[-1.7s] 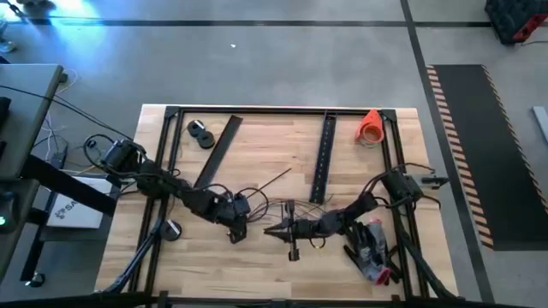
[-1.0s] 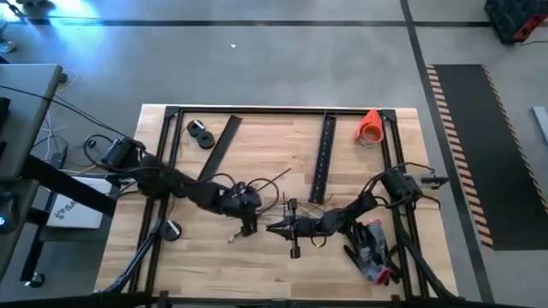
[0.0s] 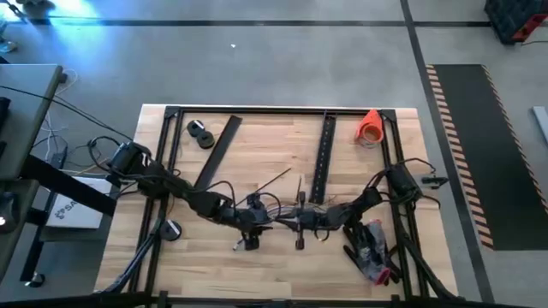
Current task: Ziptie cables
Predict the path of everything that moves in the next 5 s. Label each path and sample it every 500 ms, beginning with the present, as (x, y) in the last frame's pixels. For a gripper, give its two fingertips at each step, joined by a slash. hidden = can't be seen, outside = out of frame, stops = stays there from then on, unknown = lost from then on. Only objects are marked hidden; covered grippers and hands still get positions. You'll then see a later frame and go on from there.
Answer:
left gripper: (273, 228)/(273, 213) (280, 228)/(280, 217) (284, 226)/(284, 221) (286, 225)/(286, 223) (288, 223)/(288, 221) (290, 222)/(290, 220) (294, 219)/(294, 217) (296, 217)/(296, 216) stops
right gripper: (274, 217)/(274, 220) (276, 221)/(276, 224) (281, 222)/(281, 226) (293, 205)/(291, 215) (304, 203)/(301, 216) (316, 206)/(312, 221) (313, 206)/(312, 221) (301, 175)/(301, 187) (297, 160)/(296, 175) (295, 158)/(293, 171) (294, 159)/(292, 170)

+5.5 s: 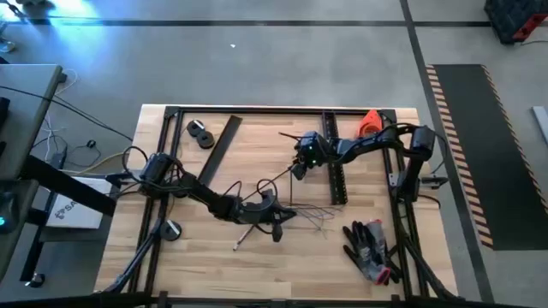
black zip tie: (291, 191) (291, 190) (290, 190) (289, 190) (293, 197) (298, 204) (303, 211) (303, 214) (303, 215) stops
left gripper: (297, 214)/(297, 212) (297, 214)/(297, 212) (297, 214)/(297, 212) (297, 214)/(297, 212) (298, 220)/(298, 218) (299, 225)/(299, 223) (300, 228)/(300, 226) stops
right gripper: (293, 159)/(290, 169) (290, 163)/(289, 171) (287, 167)/(287, 173) (283, 171)/(285, 175) (286, 179)/(288, 182) (291, 187)/(293, 189) (301, 194)/(302, 197) (302, 201)/(303, 203) (299, 203)/(300, 206) (299, 207)/(300, 210) (301, 208)/(301, 210)

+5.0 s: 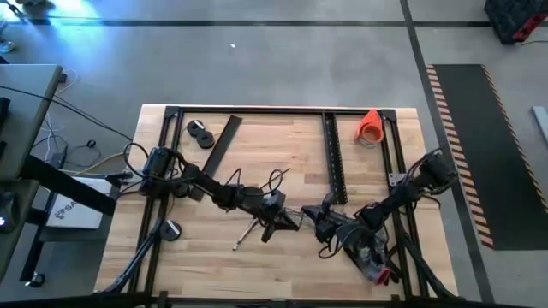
right gripper: (301, 208)/(301, 210) (297, 212)/(297, 215) (296, 212)/(296, 215) (296, 214)/(296, 216) (297, 214)/(297, 216) (296, 216)/(296, 219) (295, 218)/(295, 220) (295, 218)/(295, 221) (295, 211)/(295, 217) (295, 209)/(295, 213) (294, 208)/(294, 210)

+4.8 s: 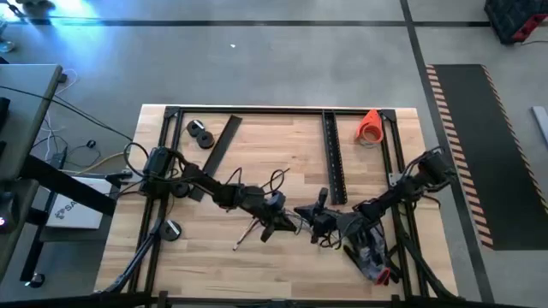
black zip tie: (301, 224) (302, 231) (304, 235) (305, 236) (305, 237) (307, 240) (307, 241) (299, 237) (291, 233) stops
left gripper: (296, 231)/(296, 228) (290, 244)/(293, 238) (292, 232)/(292, 222) (298, 216)/(297, 206) (302, 212)/(302, 207) (301, 213)/(301, 211) (300, 214)/(300, 211) (289, 223)/(289, 217) (282, 238)/(284, 229) (288, 250)/(297, 242) (283, 246)/(295, 241)
right gripper: (294, 208)/(294, 210) (294, 208)/(294, 210) (294, 207)/(294, 209) (295, 206)/(295, 209) (295, 206)/(296, 210) (294, 208)/(294, 216) (295, 208)/(295, 215) (296, 204)/(298, 210) (296, 199)/(298, 204) (295, 195)/(297, 199) (296, 200)/(298, 204)

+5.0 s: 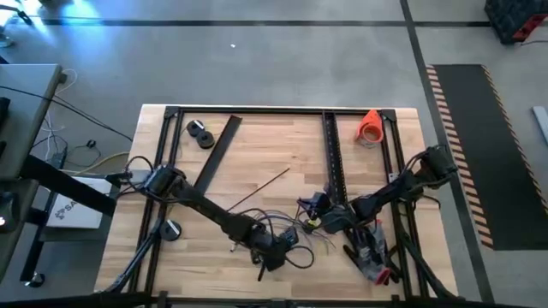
black zip tie: (294, 230) (294, 230) (295, 228) (297, 227) (295, 227) (294, 226) (294, 224) (295, 221) stops
left gripper: (283, 246)/(295, 241) (286, 246)/(292, 242) (292, 244)/(295, 241) (295, 243)/(297, 240) (293, 242)/(294, 239) (291, 241)/(292, 239) (294, 242)/(294, 239) (294, 232)/(294, 229) (296, 228)/(296, 225) stops

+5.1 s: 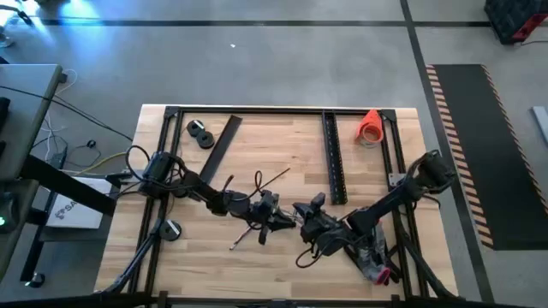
right gripper: (293, 204)/(294, 206) (294, 205)/(295, 207) (294, 206)/(294, 208) (293, 207)/(293, 209) (291, 210)/(292, 213) (289, 213)/(290, 215) stops

